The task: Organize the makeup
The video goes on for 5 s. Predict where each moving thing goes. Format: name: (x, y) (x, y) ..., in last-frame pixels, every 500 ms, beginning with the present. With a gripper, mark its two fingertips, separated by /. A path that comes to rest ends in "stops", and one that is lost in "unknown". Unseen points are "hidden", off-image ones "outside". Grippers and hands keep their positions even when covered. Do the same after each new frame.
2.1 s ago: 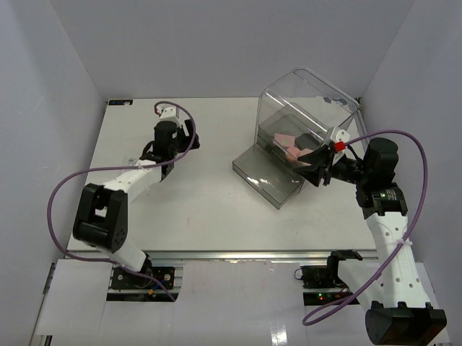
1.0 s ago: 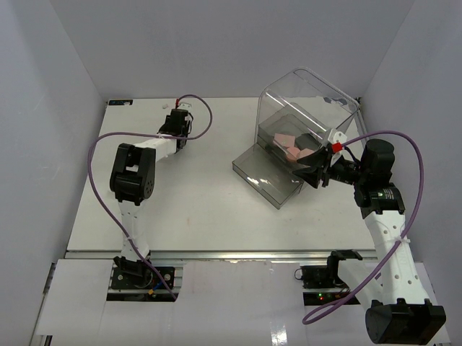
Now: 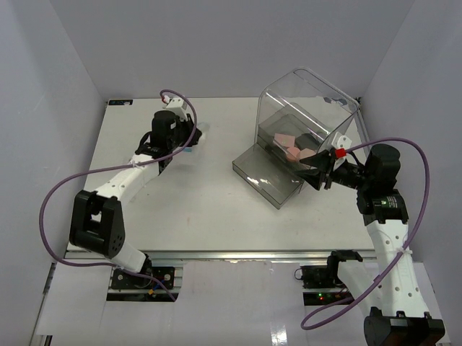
white and blue sachet: (196, 137) (246, 156) (263, 152) (260, 147) (259, 150) (257, 154) (258, 156) (256, 158) stops
robot's left gripper: (199, 133)/(201, 133) (247, 149)/(249, 149) (263, 145)/(265, 146) (259, 146)/(261, 147) (259, 148)/(262, 150) (256, 155)/(259, 156) (259, 153)/(262, 154) (251, 155)/(267, 162) (242, 139)/(260, 147) (148, 170)/(167, 168) (132, 171)/(150, 170)
robot's right gripper: (294, 171)/(300, 160) (298, 170)/(303, 160) (297, 171)/(303, 161) (297, 171)/(303, 161) (297, 171)/(302, 161) (297, 171)/(302, 161) (298, 171)/(303, 161) (298, 171)/(304, 161) (298, 172)/(304, 162) (296, 179)/(301, 168) (295, 182)/(300, 171)

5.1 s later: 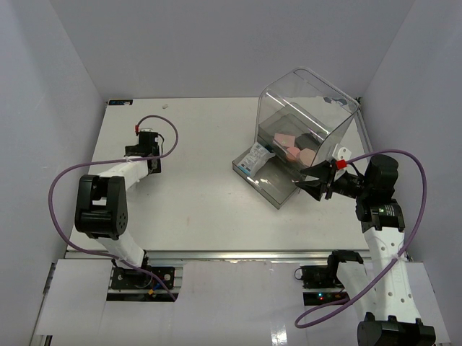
white and blue sachet: hidden hidden (136, 181) (190, 176) (256, 177) (274, 167) (278, 167) hidden hidden (277, 177) (275, 180)
robot's left gripper: (131, 170)/(149, 169) (130, 170)/(143, 171) (140, 168)/(145, 167) (195, 154)/(198, 153) (262, 177)/(265, 177) (272, 160)/(276, 160) (274, 170)/(278, 170) (275, 173)/(280, 173) (271, 179)/(286, 180) (250, 177)/(269, 180) (199, 173)/(220, 184)
robot's right gripper: (295, 182)/(300, 171) (295, 182)/(300, 171) (295, 182)/(300, 171) (296, 182)/(301, 171) (299, 179)/(305, 169) (300, 178)/(307, 168) (301, 178)/(308, 168) (302, 179)/(308, 169) (302, 179)/(309, 169) (302, 178)/(307, 170) (272, 177)/(274, 171)

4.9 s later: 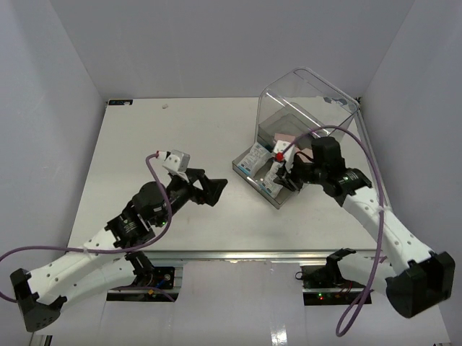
smoky transparent organizer drawer: (269, 175) (269, 175) (269, 175) (269, 175) (269, 175) (269, 175) (269, 175) (269, 175) (269, 175) (269, 175) (277, 168)
robot's left gripper: (205, 170)/(226, 180) (187, 183)/(209, 196) (185, 183)/(207, 195) (184, 183)/(206, 195) (183, 182)/(205, 194) (182, 182)/(204, 194) (182, 182)/(204, 194) (182, 182)/(204, 194) (182, 182)/(204, 194) (177, 181)/(200, 192) (177, 180)/(199, 192)
robot's right gripper: (274, 180)/(276, 174) (279, 177)/(282, 172) (280, 179)/(283, 174) (270, 167)/(273, 162) (257, 160)/(260, 154) (258, 157)/(261, 152) (261, 161)/(263, 157) (261, 164)/(263, 160) (248, 163)/(249, 158) (246, 200)/(246, 195) (263, 181)/(265, 175)

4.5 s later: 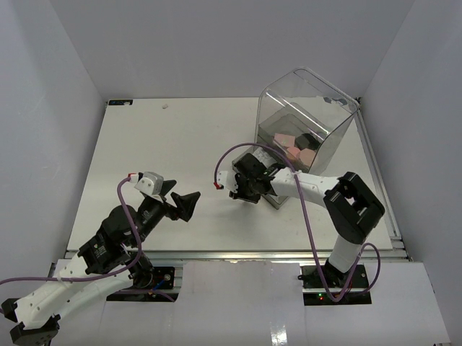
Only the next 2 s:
smoky transparent organizer drawer: (269, 175) (277, 168) (285, 161) (289, 159) (289, 159)
robot's right gripper: (246, 200)/(247, 195) (263, 181)/(265, 175) (274, 174)/(277, 168) (263, 183)/(269, 162) (308, 185)/(328, 167)

